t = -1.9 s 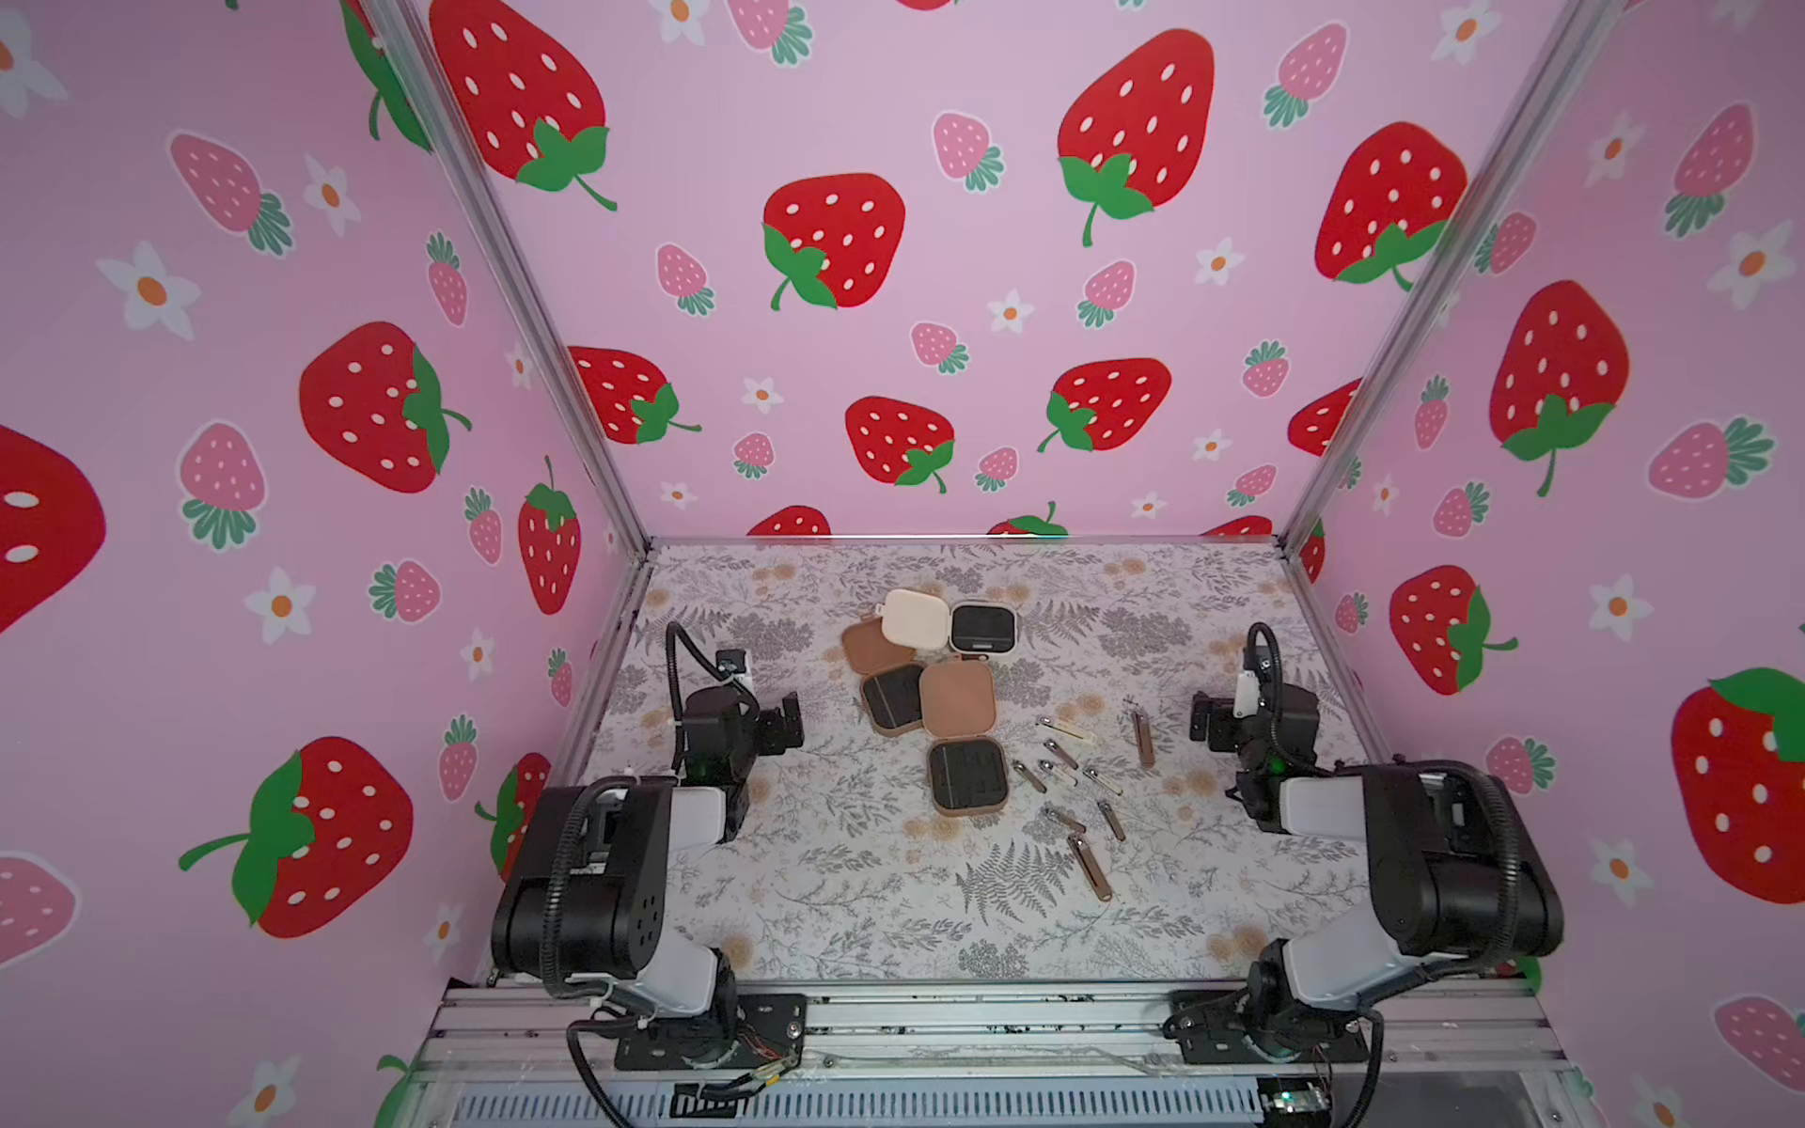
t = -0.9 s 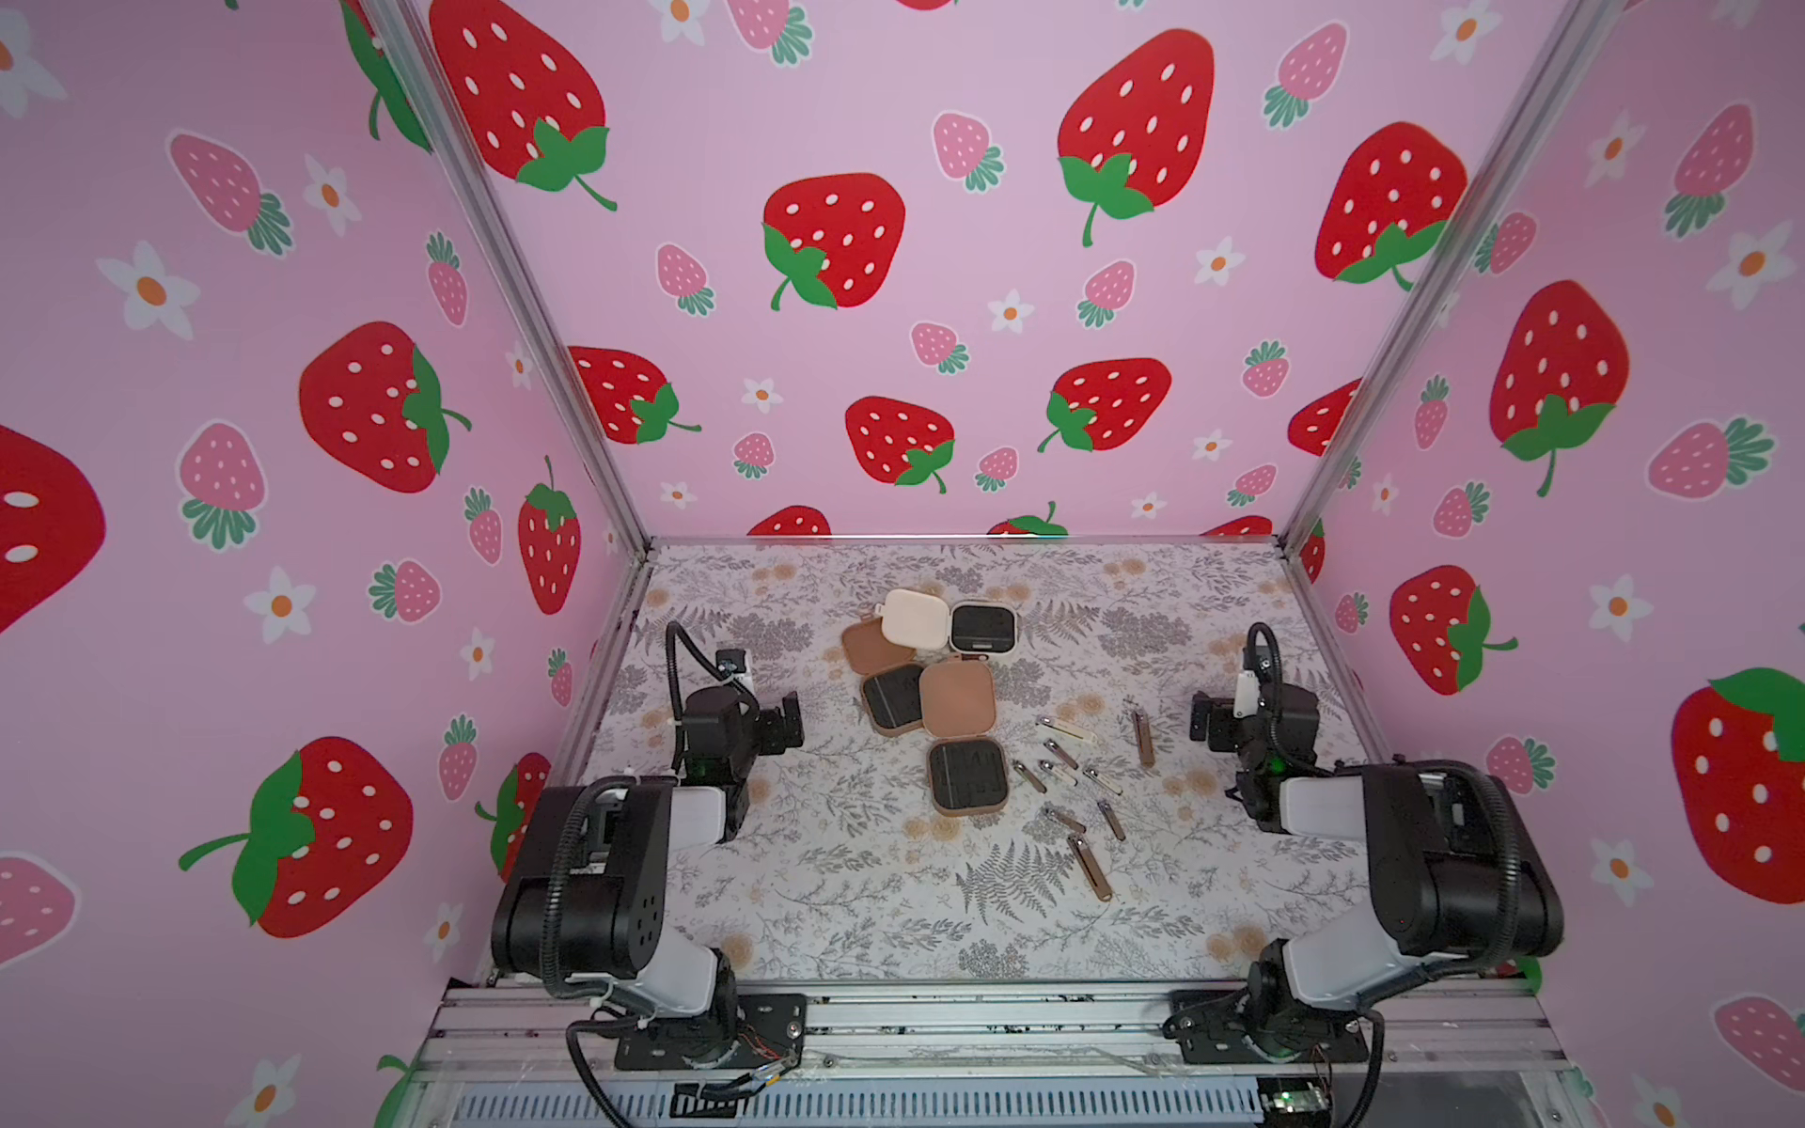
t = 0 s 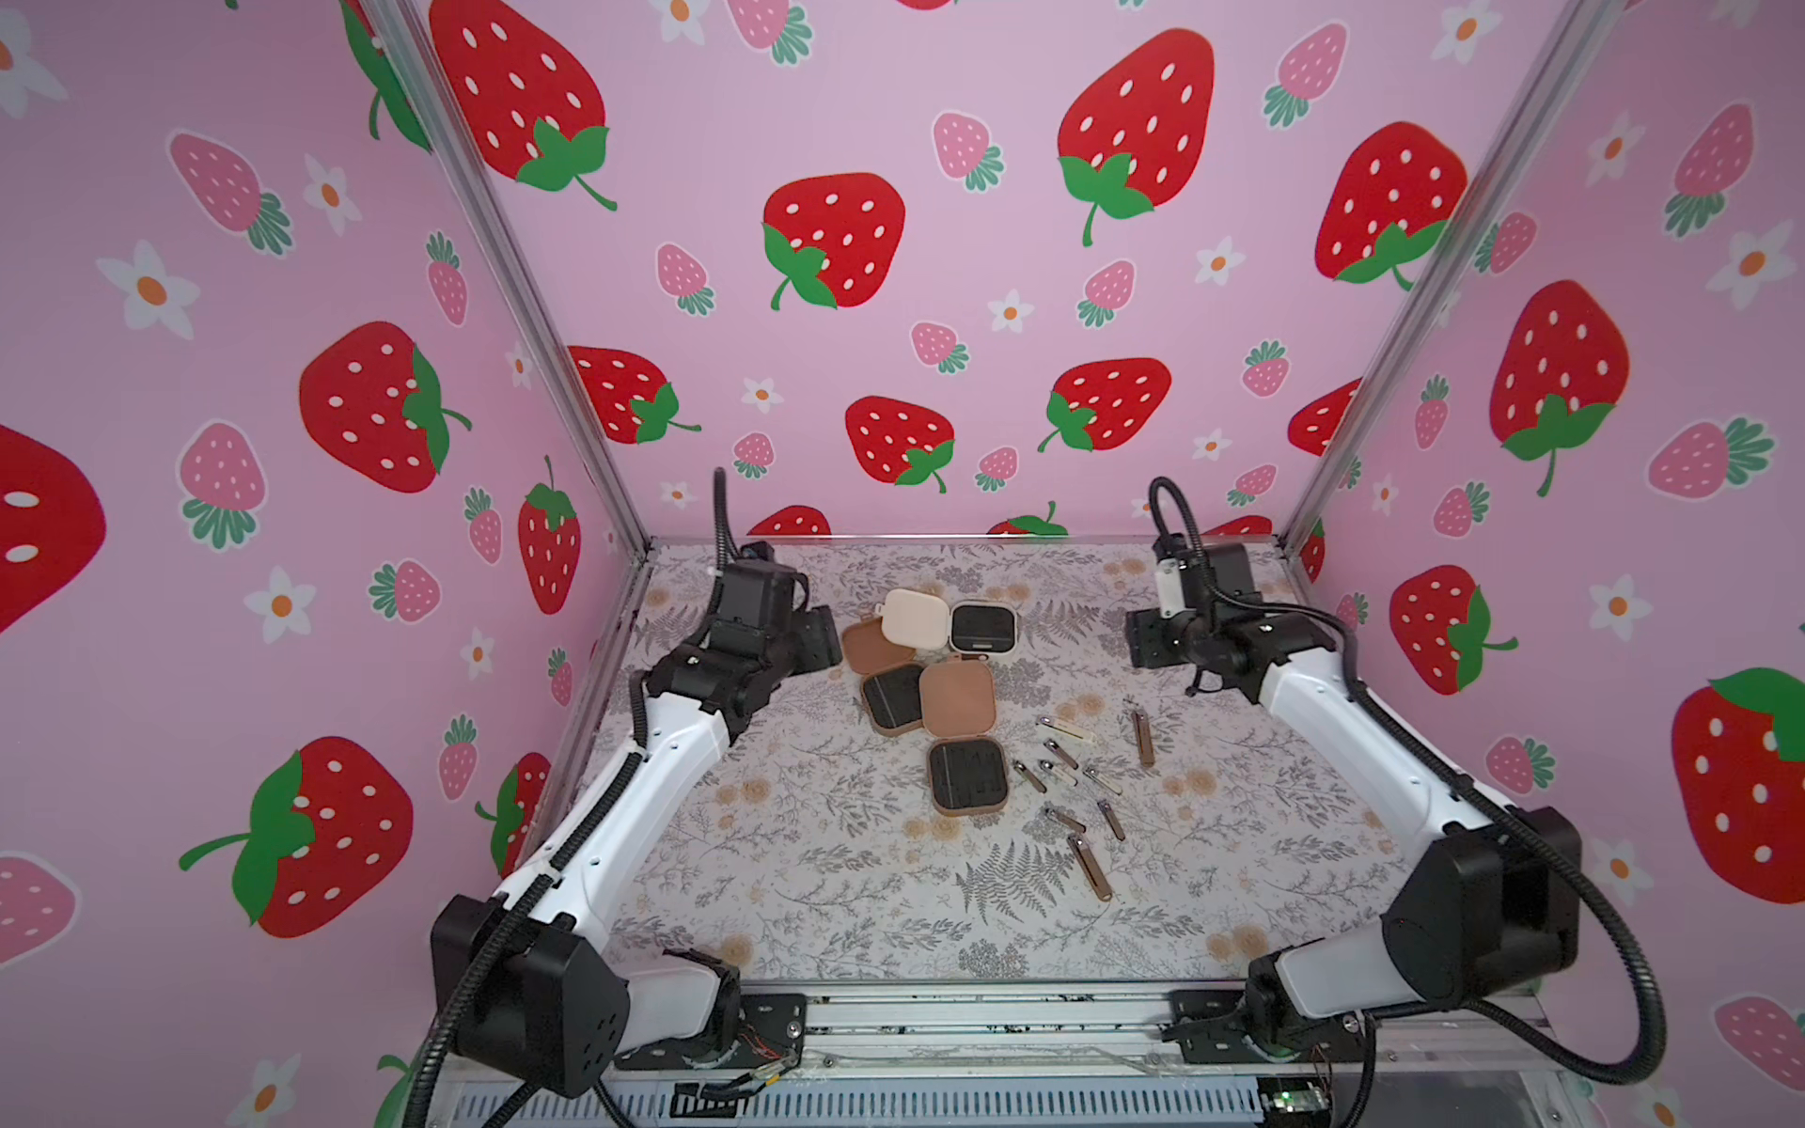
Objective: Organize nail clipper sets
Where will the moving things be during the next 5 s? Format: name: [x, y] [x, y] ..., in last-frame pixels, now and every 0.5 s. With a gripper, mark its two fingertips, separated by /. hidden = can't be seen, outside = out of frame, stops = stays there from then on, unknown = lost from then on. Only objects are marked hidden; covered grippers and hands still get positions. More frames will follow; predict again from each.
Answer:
brown manicure case: [962, 736] [962, 736] [962, 736] [959, 739] [946, 752] [923, 766] [910, 774] stops
robot's left gripper: [778, 639]/[831, 627] [830, 767]/[880, 757] [828, 768]/[876, 758] [828, 768]/[876, 759] [823, 768]/[870, 760] [818, 762]/[864, 756] [820, 773]/[869, 766] [817, 792]/[881, 783] [834, 808]/[892, 796] stops
robot's right gripper: [1128, 632]/[1176, 625] [1009, 751]/[1040, 744] [994, 774]/[1015, 771] [992, 780]/[1009, 779] [994, 780]/[1000, 779] [971, 776]/[975, 774] [951, 785]/[966, 775] [980, 757]/[1006, 743] [1076, 850]/[1108, 839] [1069, 858]/[1098, 851] [1069, 868]/[1093, 861]

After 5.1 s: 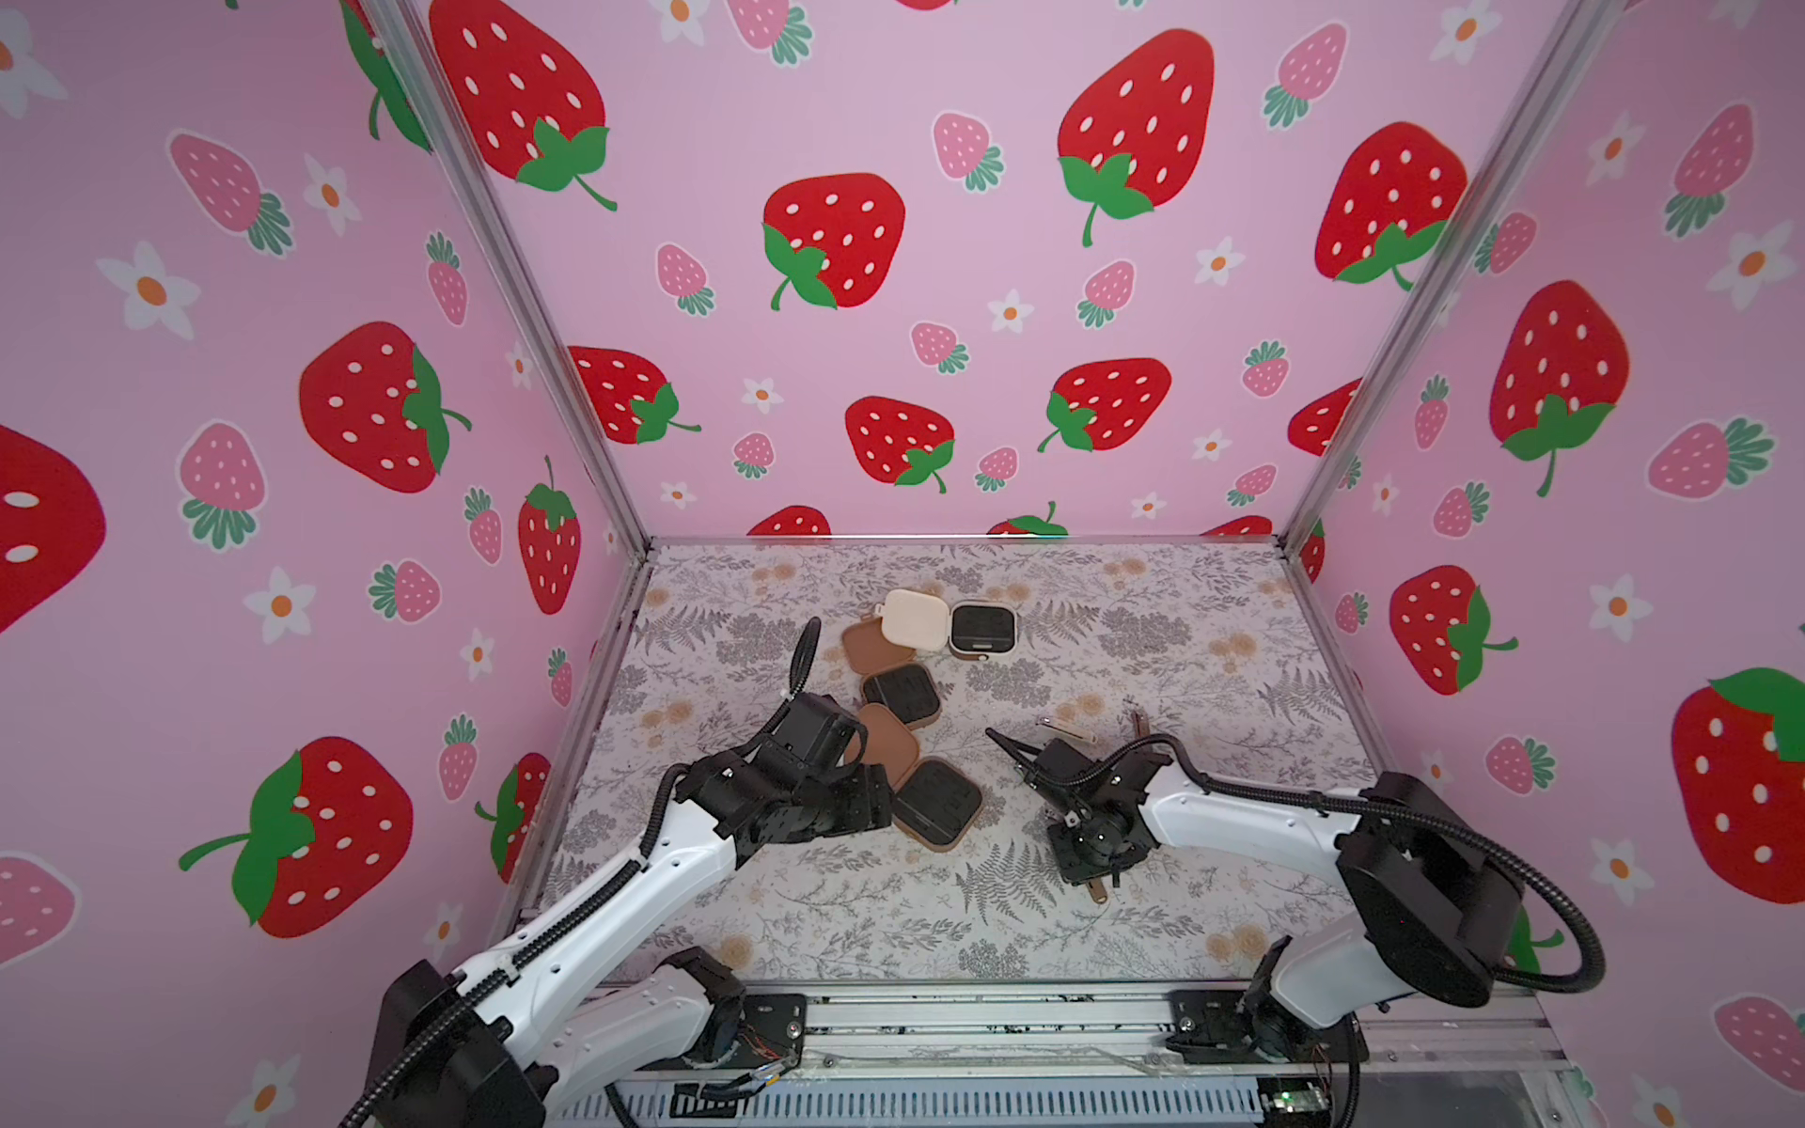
large brown nail clipper: [1089, 869] [1083, 871] [1061, 832] [990, 792] [944, 795] [928, 807] stops
robot's left gripper: [842, 812]/[894, 801] [843, 814]/[891, 805] [845, 811]/[890, 801] [837, 816]/[880, 805] [831, 819]/[874, 808] [825, 821]/[868, 810] [825, 821]/[867, 810] [824, 821]/[866, 809] [824, 825]/[865, 814] [837, 852]/[858, 845] [854, 852]/[864, 848]
robot's right gripper: [1070, 868]/[1091, 862] [1074, 867]/[1086, 863] [1052, 830]/[1062, 823] [984, 780]/[991, 771] [928, 784]/[935, 775] [919, 802]/[926, 794] stops

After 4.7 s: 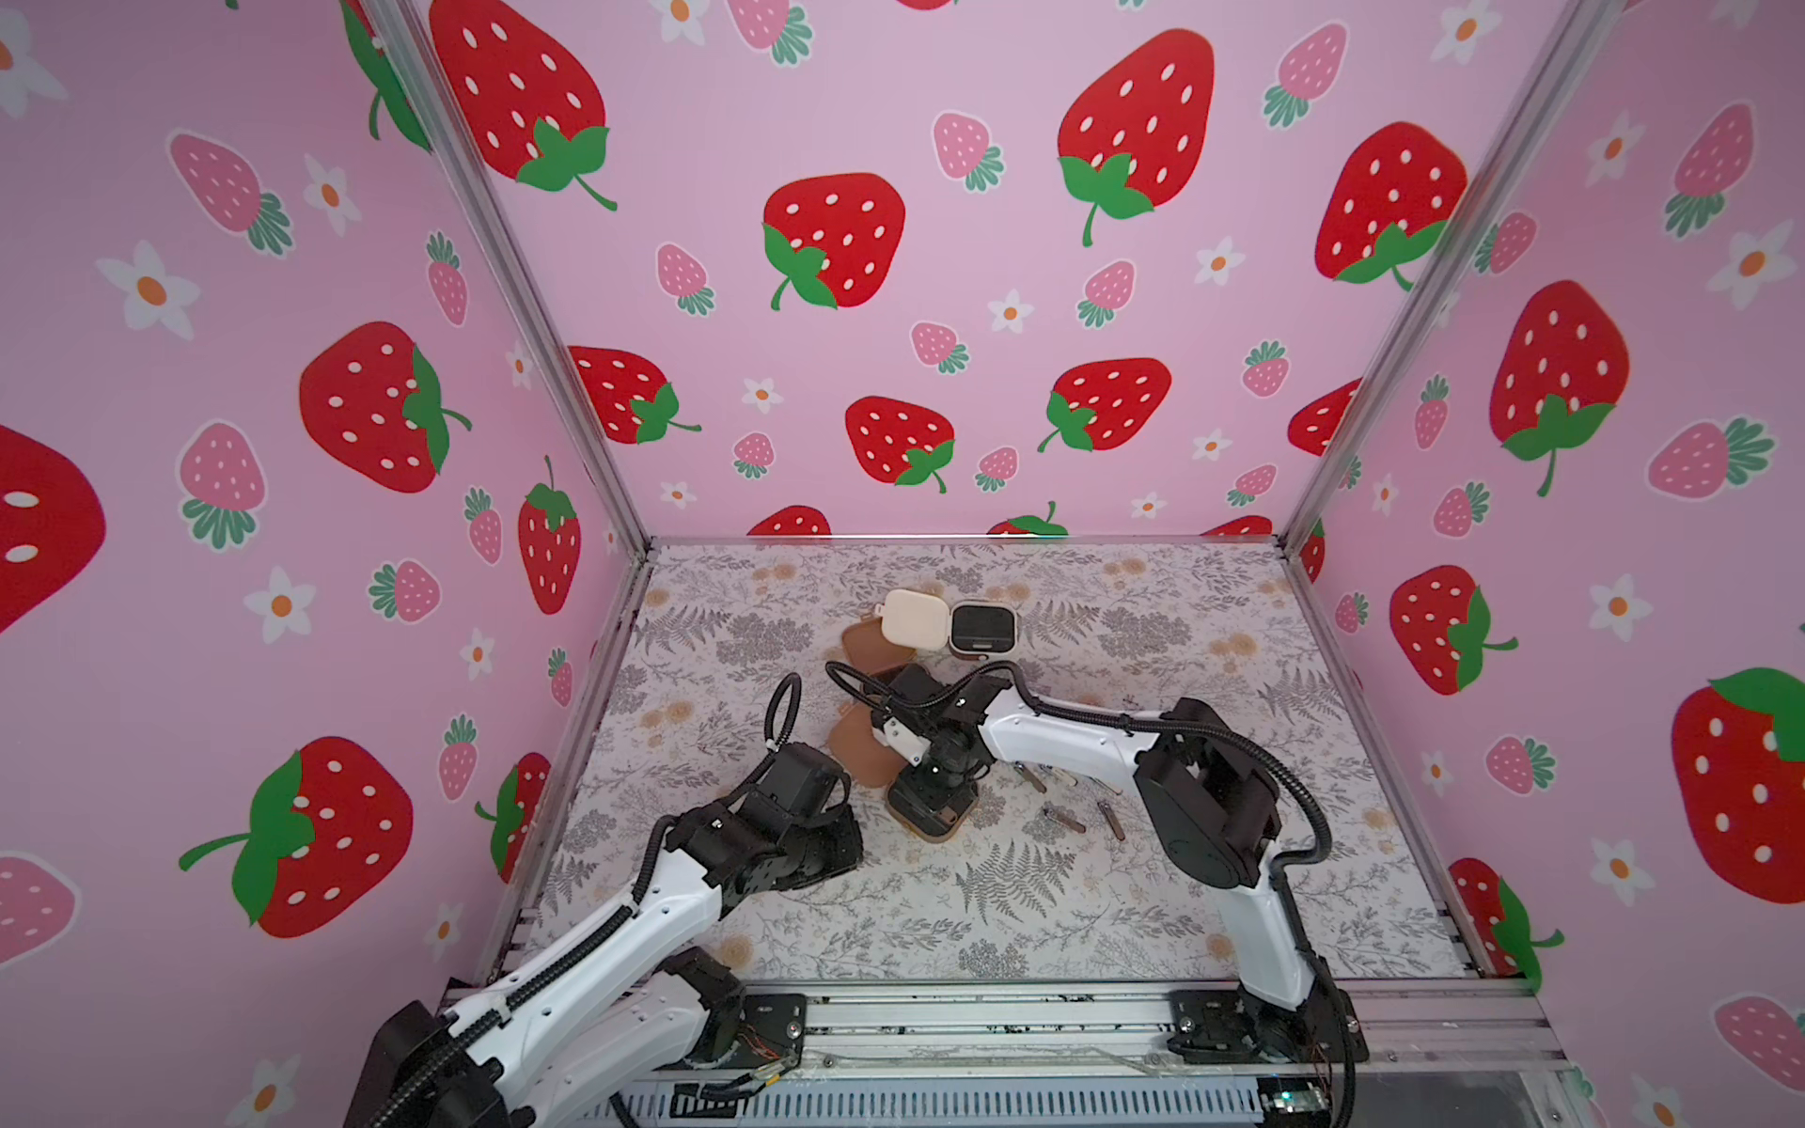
robot's right gripper: [922, 799]/[930, 792] [922, 801]/[932, 792] [921, 800]/[936, 788] [930, 807]/[944, 795] [928, 795]/[942, 783] [954, 813]/[968, 802] [958, 817]/[968, 809] stops

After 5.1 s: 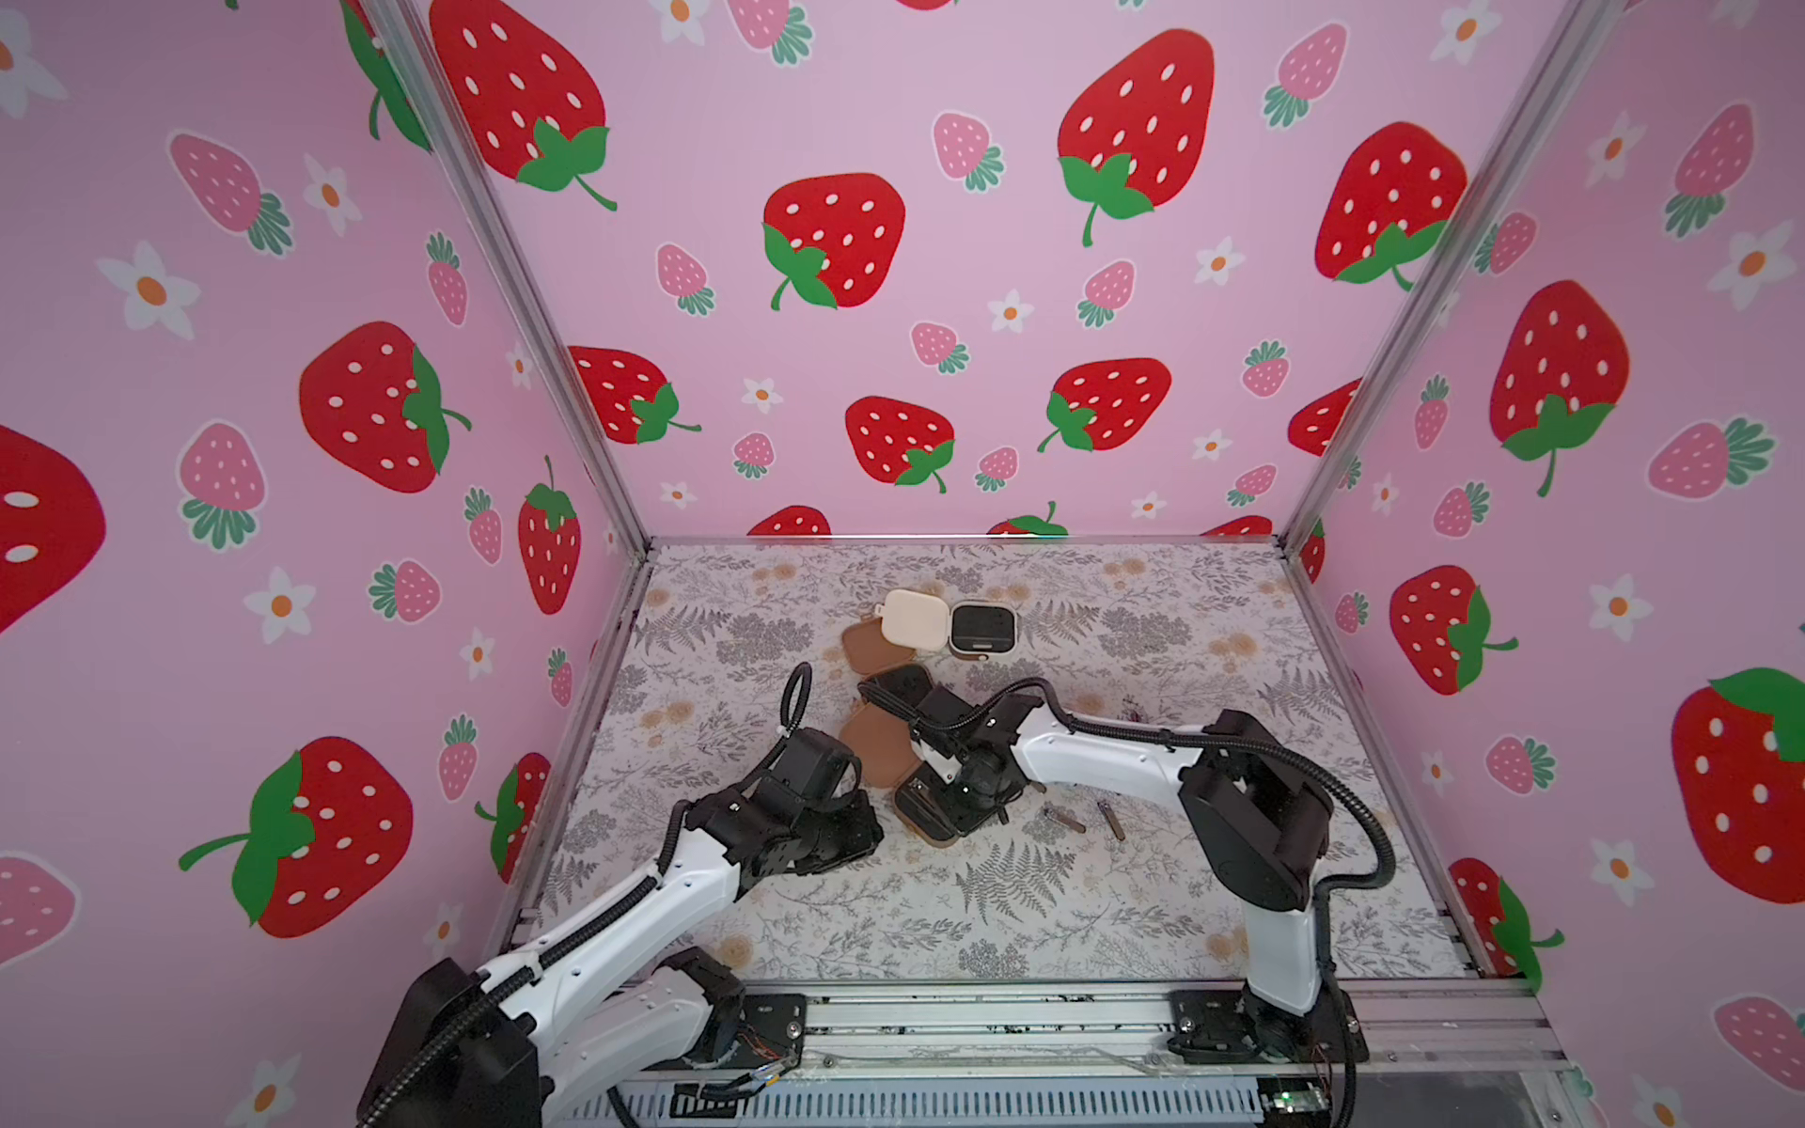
small brown nail clipper: [1029, 775] [1029, 775] hidden [1029, 775] hidden hidden hidden hidden [972, 775] [952, 785] [949, 789]
robot's left gripper: [870, 838]/[881, 833] [893, 813]/[894, 812] [908, 795]/[908, 795] stops
robot's right gripper: [959, 821]/[966, 816] [960, 772]/[970, 766] [997, 775]/[1008, 770] [1004, 765]/[1015, 762] [1018, 781]/[1037, 773] [1023, 781]/[1042, 771] [1026, 779]/[1034, 775] [1020, 777]/[1025, 774] [964, 767]/[968, 762] [941, 789]/[945, 785] [944, 793]/[948, 789]

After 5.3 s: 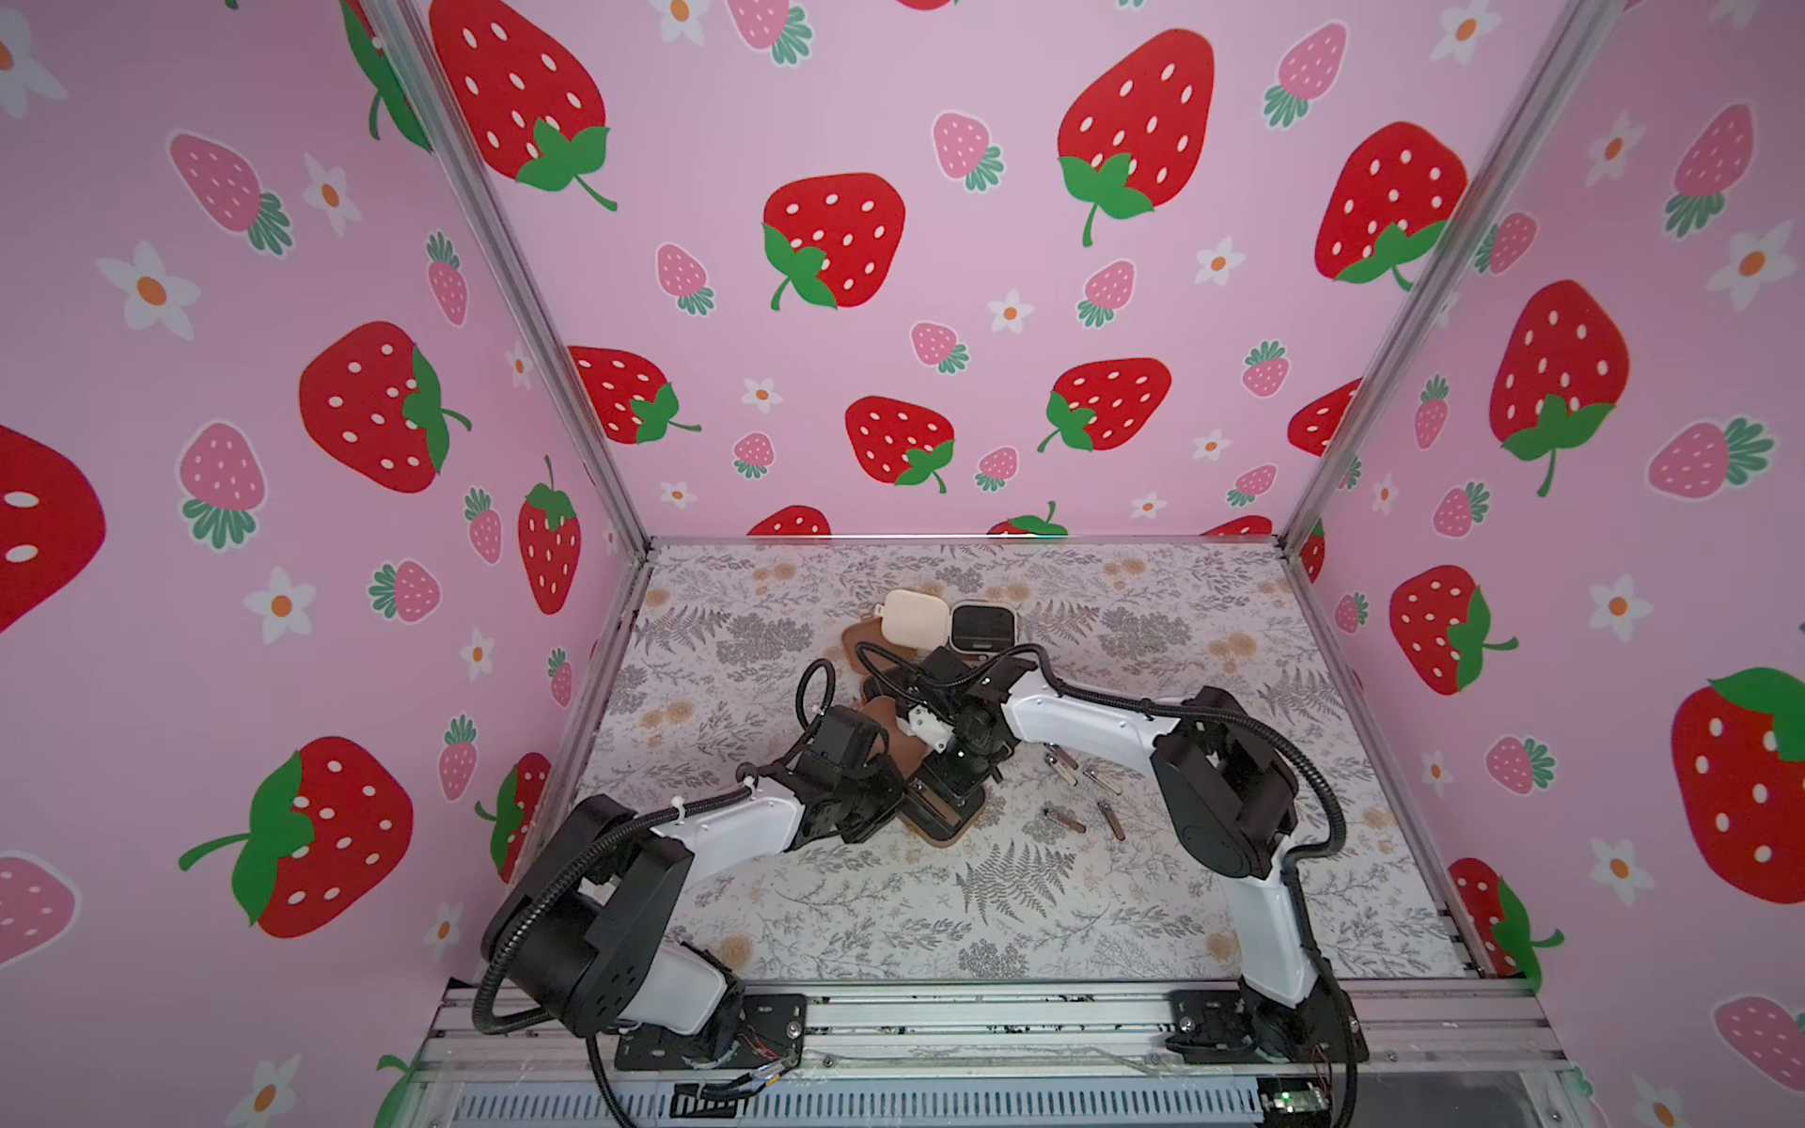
robot's right gripper: [945, 790]/[950, 786] [947, 790]/[951, 785] [947, 792]/[953, 788] [944, 791]/[955, 782] [946, 787]/[958, 778] [945, 779]/[955, 772] [942, 785]/[949, 781] [963, 763]/[974, 755] [1058, 791]/[1076, 781] [1062, 735]/[1081, 727] [1045, 743]/[1063, 734]

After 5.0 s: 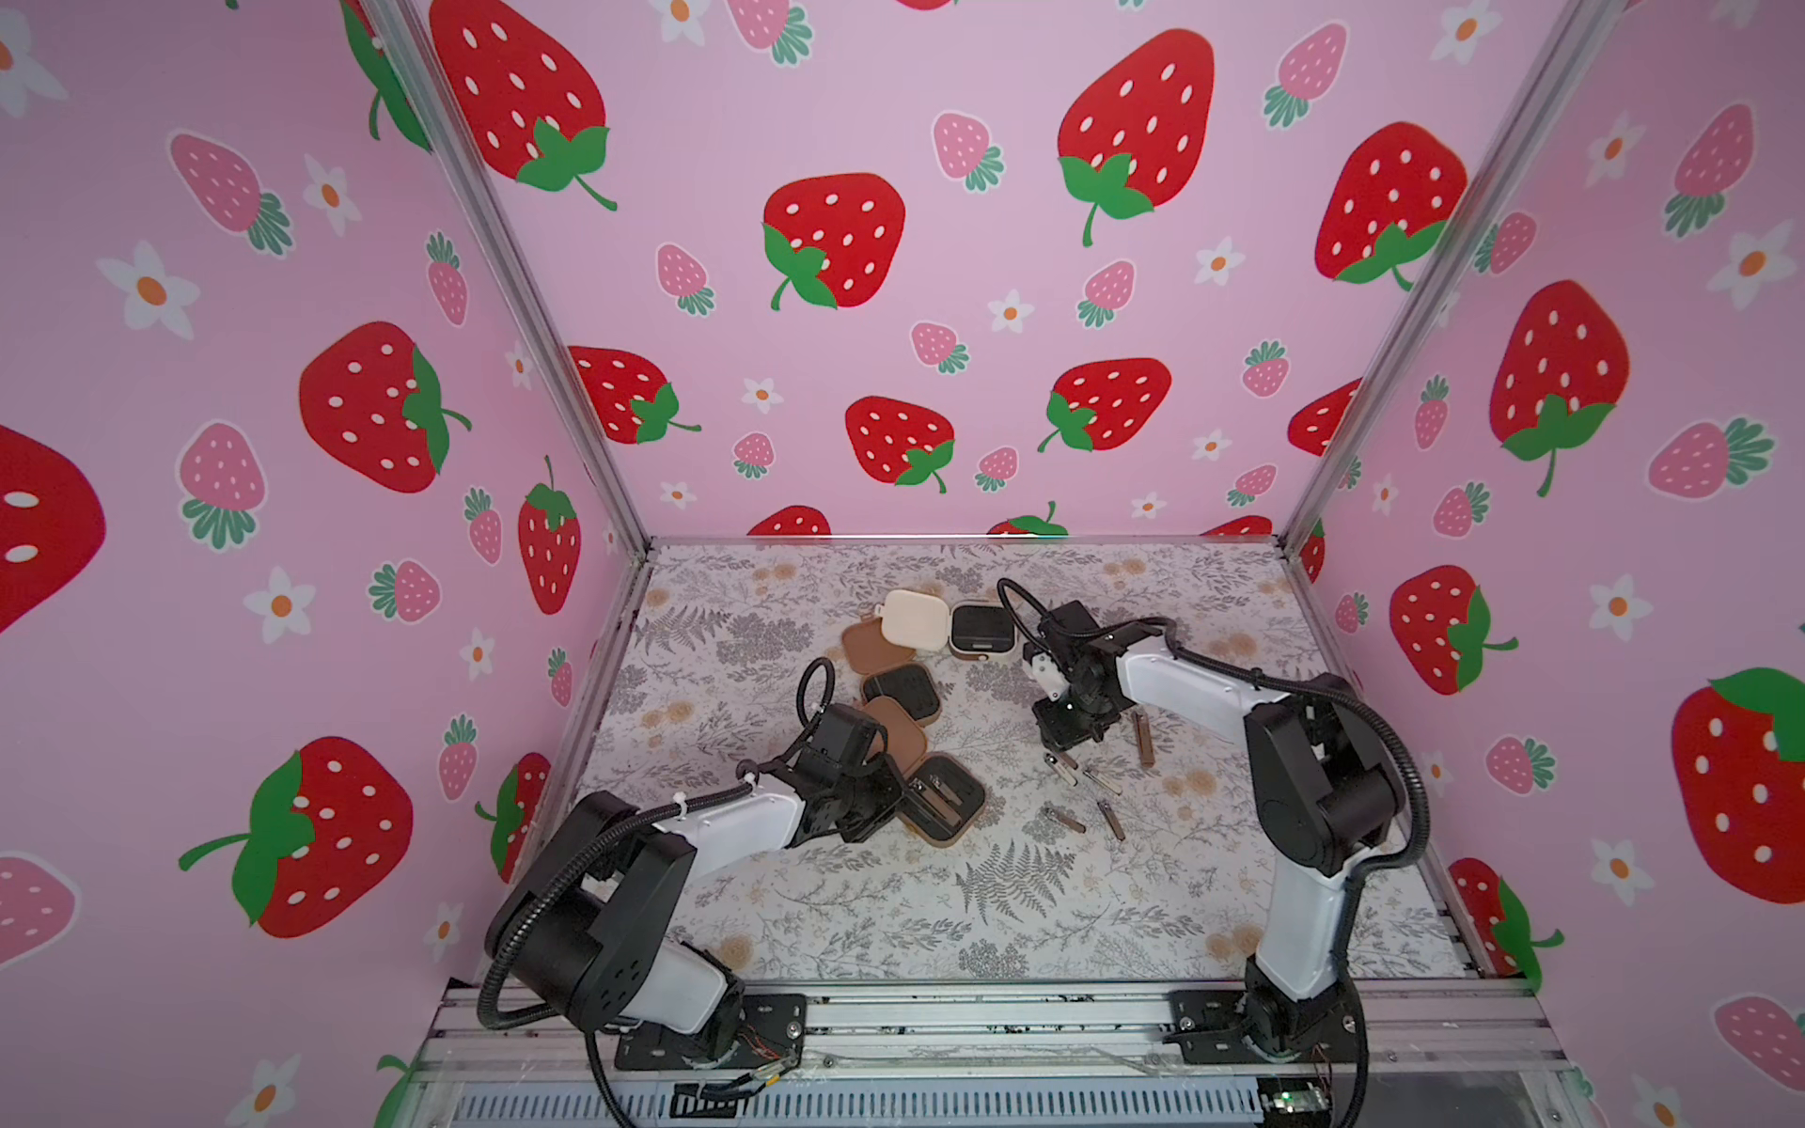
slanted metal nail clipper: [1060, 753] [1060, 753] [1060, 753] [1057, 753] [1032, 756] [980, 763] [963, 775] stops
robot's right gripper: [1045, 743]/[1063, 734] [1043, 743]/[1058, 737] [1049, 759]/[1064, 752] [1054, 754]/[1061, 751] [1042, 734]/[1047, 731] [974, 747]/[978, 742] [954, 775]/[958, 770] [958, 780]/[962, 776] stops

